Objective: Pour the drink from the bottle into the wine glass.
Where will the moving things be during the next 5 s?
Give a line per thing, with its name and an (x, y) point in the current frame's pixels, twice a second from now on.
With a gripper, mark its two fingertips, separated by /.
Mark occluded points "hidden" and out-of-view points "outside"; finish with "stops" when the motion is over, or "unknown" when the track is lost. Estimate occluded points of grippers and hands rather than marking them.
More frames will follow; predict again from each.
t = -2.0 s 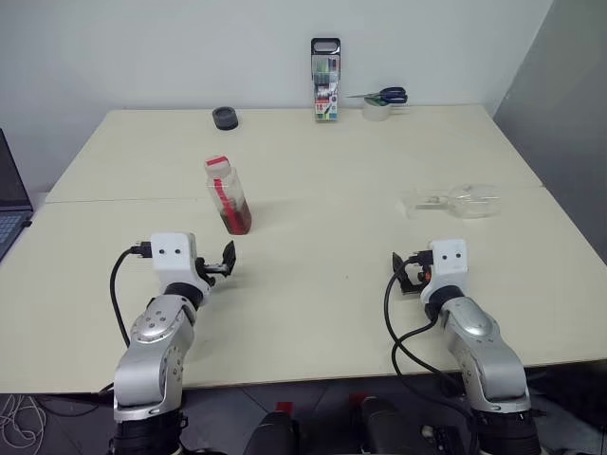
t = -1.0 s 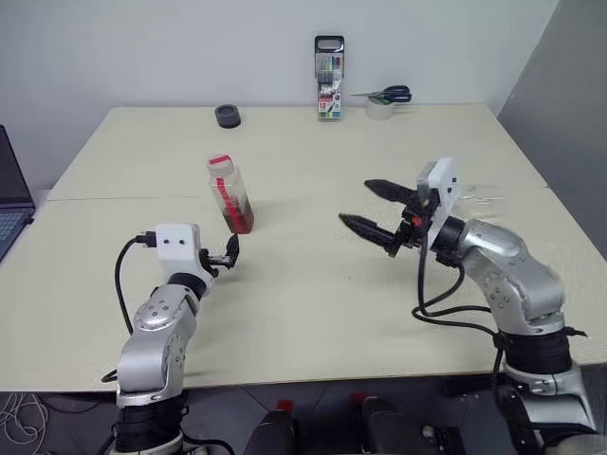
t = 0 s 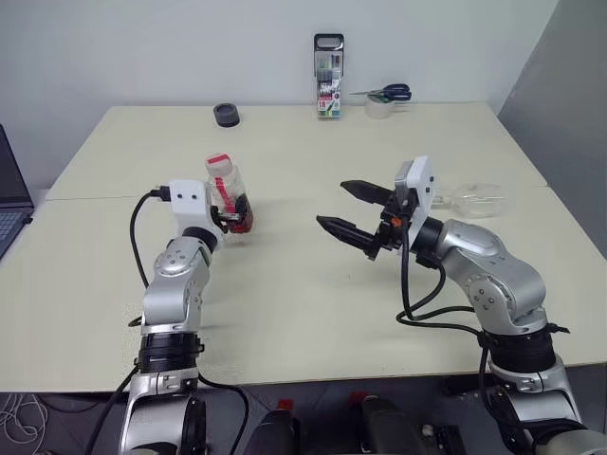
clear drink bottle with red stripe: (230, 197) (230, 197) (230, 197) (230, 197) (233, 201) (296, 220) (318, 224) (323, 222) (326, 220) (327, 219) (328, 226)
bottle cap with red stripe: (218, 166) (218, 166) (218, 166) (218, 166) (223, 168) (292, 181) (317, 183) (324, 181) (327, 179) (327, 178) (329, 185)
left gripper: (190, 194)/(244, 193) (197, 182)/(251, 181) (197, 177)/(252, 176) (208, 176)/(243, 175) (216, 179)/(246, 180) (294, 191)/(316, 206) (322, 195)/(339, 215) (329, 194)/(345, 215) (331, 192)/(348, 213) (333, 191)/(351, 212) (340, 199)/(353, 223)
right gripper: (316, 217)/(340, 184) (315, 215)/(340, 182) (313, 212)/(339, 180) (313, 211)/(338, 179) (315, 209)/(341, 178) (317, 199)/(340, 167) (308, 192)/(333, 161) (303, 189)/(330, 159) (306, 188)/(329, 162) (313, 183)/(322, 165) (320, 200)/(313, 171)

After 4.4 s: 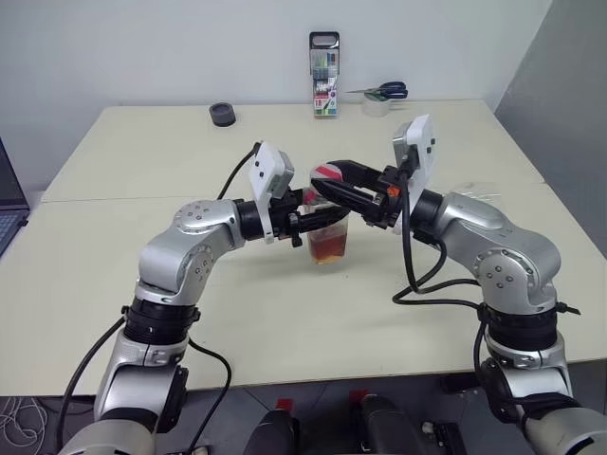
clear drink bottle with red stripe: (326, 218) (328, 225) (330, 231) (333, 230) (334, 226) (337, 229) (328, 218) (337, 222) stops
bottle cap with red stripe: (326, 176) (328, 184) (331, 191) (334, 190) (334, 186) (340, 191) (329, 177) (338, 180) stops
left gripper: (332, 190)/(350, 209) (339, 197)/(353, 220) (343, 203)/(357, 227) (345, 202)/(359, 226) (346, 199)/(359, 223) (351, 204)/(363, 228) (342, 193)/(354, 216) (351, 196)/(364, 220) stops
right gripper: (311, 180)/(324, 164) (319, 197)/(315, 170) (334, 215)/(332, 176) (317, 207)/(336, 165) (305, 191)/(326, 161) (317, 199)/(324, 172) (314, 190)/(307, 158) (346, 210)/(345, 167) (324, 190)/(344, 155) (319, 185)/(334, 157) (323, 186)/(324, 160)

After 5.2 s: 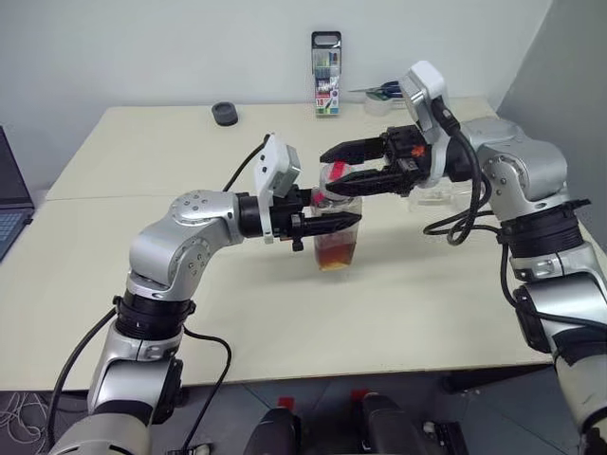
clear drink bottle with red stripe: (336, 220) (343, 220) (346, 218) (345, 217) (345, 217) (344, 217) (345, 216) (345, 215) (345, 215) (347, 219) (348, 220)
bottle cap with red stripe: (338, 176) (343, 177) (347, 173) (346, 173) (347, 173) (346, 173) (351, 158) (358, 138) (374, 106) (424, 205) (441, 258)
left gripper: (350, 193)/(362, 217) (357, 194)/(371, 218) (359, 192)/(372, 216) (358, 191)/(372, 215) (359, 191)/(373, 216) (358, 191)/(372, 216) (359, 191)/(372, 215) (359, 191)/(372, 216) (359, 191)/(373, 216) (361, 195)/(374, 220) (361, 196)/(375, 221)
right gripper: (325, 187)/(320, 159) (352, 209)/(355, 164) (322, 179)/(340, 133) (328, 177)/(347, 131) (336, 183)/(356, 137) (344, 186)/(363, 140) (342, 167)/(359, 130) (339, 144)/(352, 117) (347, 108)/(360, 92) (406, 201)/(426, 193) (408, 240)/(454, 235)

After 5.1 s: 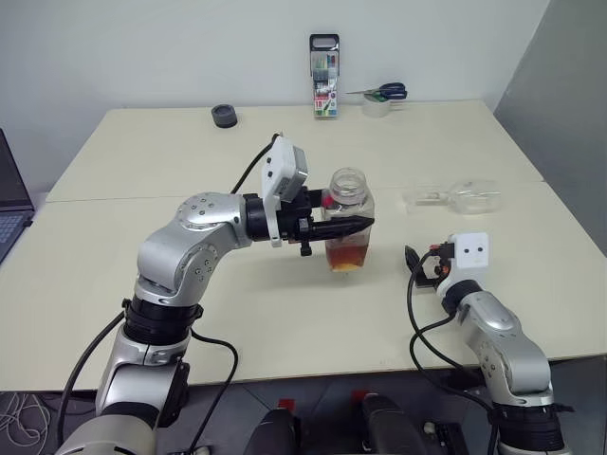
clear drink bottle with red stripe: (348, 220) (347, 218) (347, 216) (294, 180) (214, 166) (195, 183) (199, 196) stops
left gripper: (361, 196)/(375, 221) (361, 194)/(374, 218) (360, 192)/(373, 215) (294, 157)/(317, 172) (198, 144)/(229, 147) (175, 162)/(205, 161) (177, 178)/(212, 176) (167, 191)/(223, 189) (172, 229)/(229, 231) (257, 226)/(296, 251) (304, 217)/(329, 255)
right gripper: (406, 246)/(457, 241) (406, 241)/(455, 234) (402, 236)/(450, 227) (368, 227)/(395, 194) (332, 218)/(351, 172) (322, 211)/(342, 168) (322, 207)/(343, 167) (321, 210)/(343, 171) (324, 233)/(351, 200) (379, 222)/(412, 218) (426, 194)/(446, 215)

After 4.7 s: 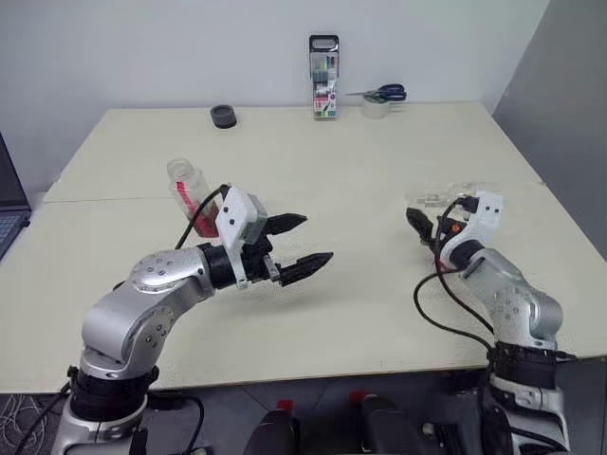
clear wine glass: (455, 201) (455, 201) (455, 201) (444, 187) (433, 173) (417, 173) (379, 189) (315, 194) (287, 196) (289, 198) (290, 200)
left gripper: (307, 218)/(334, 254) (303, 217)/(325, 255) (303, 210)/(326, 249) (302, 211)/(325, 250) (300, 211)/(323, 250) (289, 228)/(313, 266) (270, 253)/(297, 286) (225, 275)/(264, 298) (188, 282)/(237, 297) (189, 268)/(238, 284) (191, 254)/(239, 271)
right gripper: (408, 209)/(442, 218) (438, 185)/(449, 212) (430, 175)/(437, 206) (419, 179)/(428, 200) (409, 183)/(419, 194) (397, 195)/(408, 196) (369, 210)/(381, 207) (314, 218)/(325, 213) (285, 224)/(298, 215) (280, 233)/(300, 218) (276, 243)/(303, 221)

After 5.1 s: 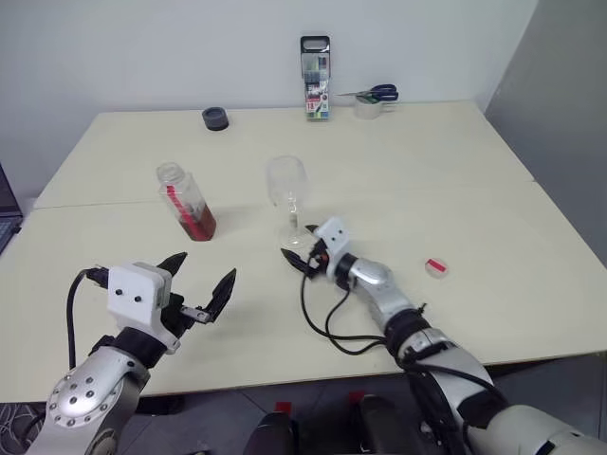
clear drink bottle with red stripe: (200, 197) (200, 197) (200, 197) (200, 197) (199, 197) (195, 198) (214, 135) (236, 139) (237, 139) (239, 135) (238, 134)
left gripper: (187, 252)/(235, 268) (170, 241)/(222, 250) (154, 230)/(209, 233) (151, 215)/(207, 214) (161, 201)/(212, 200) (177, 191)/(211, 190) (209, 122)/(235, 136) (234, 117)/(253, 145) (252, 116)/(254, 148) stops
right gripper: (281, 248)/(305, 226) (301, 252)/(320, 220) (322, 256)/(335, 215) (331, 258)/(342, 211) (328, 253)/(342, 207) (330, 250)/(345, 206) (332, 209)/(358, 165) (334, 178)/(368, 141) (332, 222)/(358, 181) (328, 223)/(355, 185) (325, 225)/(351, 187)

